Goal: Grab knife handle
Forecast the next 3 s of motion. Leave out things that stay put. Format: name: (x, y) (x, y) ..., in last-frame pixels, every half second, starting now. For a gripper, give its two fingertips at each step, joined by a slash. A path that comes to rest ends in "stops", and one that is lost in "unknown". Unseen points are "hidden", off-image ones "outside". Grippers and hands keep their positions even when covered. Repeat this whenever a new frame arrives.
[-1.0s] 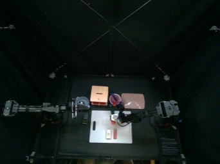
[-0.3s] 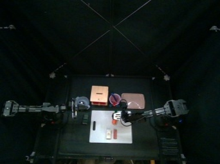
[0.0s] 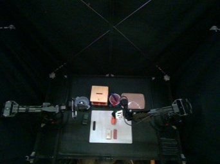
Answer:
white slotted spatula: (121, 114) (119, 105) (116, 101) (112, 101) (112, 101) (112, 100) (113, 98)
right gripper: (123, 115)/(122, 113) (121, 105)/(120, 104) (118, 101)/(116, 99) (114, 100)/(112, 99) (114, 101)/(112, 100) (114, 100)/(112, 98) (114, 98)/(112, 97)

